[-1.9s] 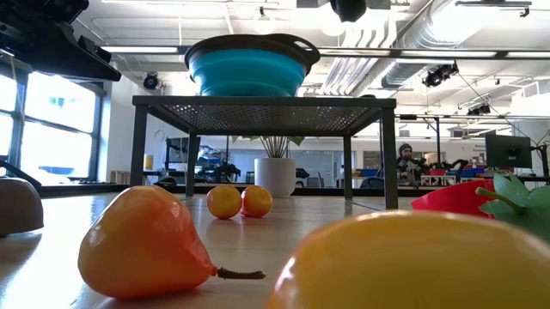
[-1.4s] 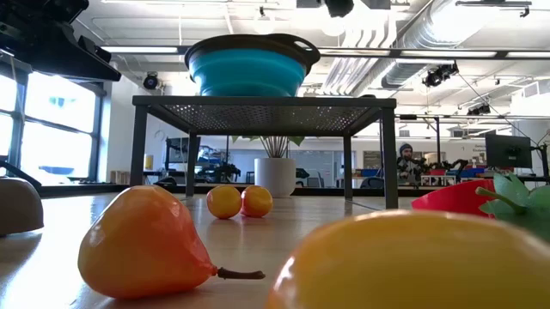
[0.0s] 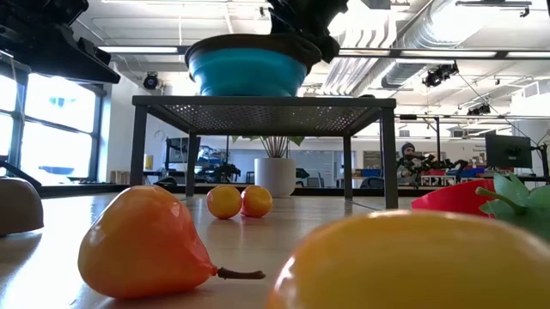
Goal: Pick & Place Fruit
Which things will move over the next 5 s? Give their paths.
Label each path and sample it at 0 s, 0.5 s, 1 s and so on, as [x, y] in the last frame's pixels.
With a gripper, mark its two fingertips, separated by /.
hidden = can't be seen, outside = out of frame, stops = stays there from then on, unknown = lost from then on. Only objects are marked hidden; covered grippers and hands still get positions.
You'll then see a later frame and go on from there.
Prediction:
robot's right gripper: [263, 67]/[275, 77] [258, 54]/[272, 67] outside outside outside outside outside outside [438, 20]/[458, 53] [451, 51]/[504, 106] [427, 142]/[470, 164]

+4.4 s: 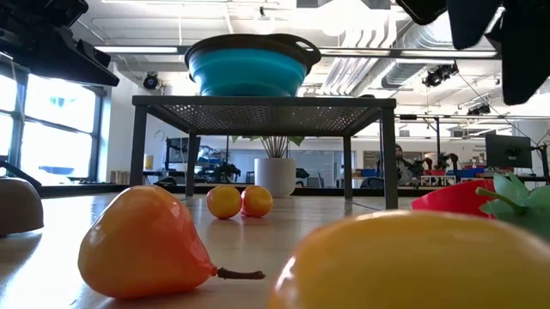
red toy fruit slice: [456, 203] [456, 203] [456, 198] [446, 196] [434, 200] [437, 203] [438, 203] [435, 203] [432, 201] [432, 202] [427, 199]
robot's right gripper: [463, 51]/[513, 104] [424, 117]/[468, 148] [429, 201]/[472, 206] [419, 205]/[467, 210] [415, 203]/[459, 201] [415, 203]/[461, 203] [404, 200]/[449, 200] [393, 213]/[436, 210] [398, 230]/[437, 224] stops

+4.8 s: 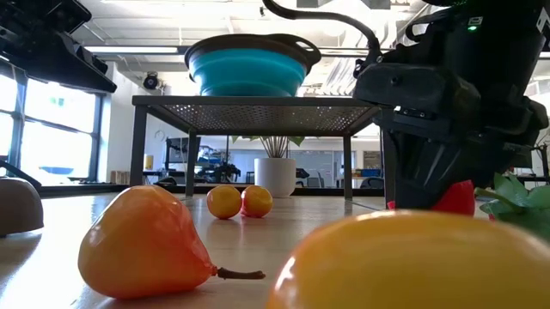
red toy fruit slice: [432, 202] [418, 196] [404, 190] [395, 191] [392, 200] [389, 203] [387, 202] [385, 201] [380, 201] stops
robot's right gripper: [401, 229]/[433, 224] [404, 233]/[436, 227] [386, 219]/[417, 219] [366, 208]/[395, 209] [374, 212]/[403, 213] [372, 213]/[409, 215] [371, 213]/[408, 214] [369, 210]/[400, 211] [361, 206]/[392, 209] [356, 204]/[386, 208] [356, 204]/[386, 208]

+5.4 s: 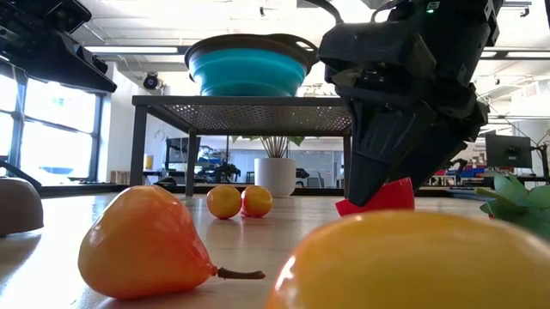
robot's right gripper: [356, 204]/[386, 208] [356, 205]/[387, 208] [355, 205]/[387, 208] [355, 205]/[387, 208] [355, 205]/[387, 208] [357, 205]/[386, 208] [357, 205]/[386, 208] [355, 202]/[384, 208] [309, 68]/[339, 104] outside [250, 19]/[269, 40]

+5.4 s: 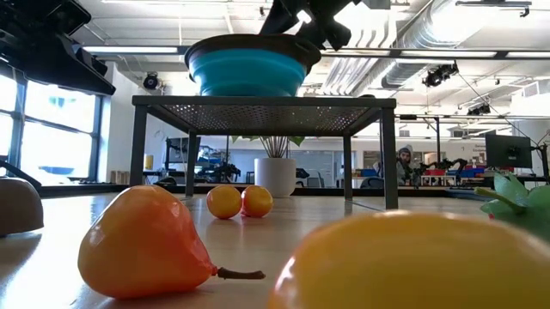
robot's right gripper: [260, 42]/[278, 56] [260, 43]/[280, 57] outside/[289, 2] outside outside outside/[507, 11] outside outside outside outside/[543, 80] [520, 61]/[513, 92]

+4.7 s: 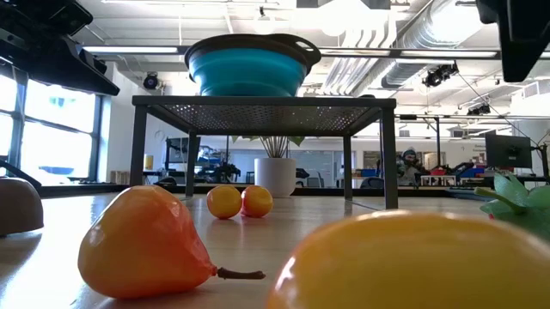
toy strawberry with green leaves: [528, 220] [528, 220] [528, 220] [528, 220] [528, 220] [525, 219] [516, 219] [507, 220] stops
green toy fruit piece: hidden hidden hidden hidden hidden hidden hidden [443, 106] [319, 8] [290, 7] [261, 5]
robot's right gripper: [524, 50]/[516, 85] outside/[548, 133] outside outside outside outside outside [452, 112]/[462, 131] outside/[301, 24] outside/[239, 1] outside/[236, 20]

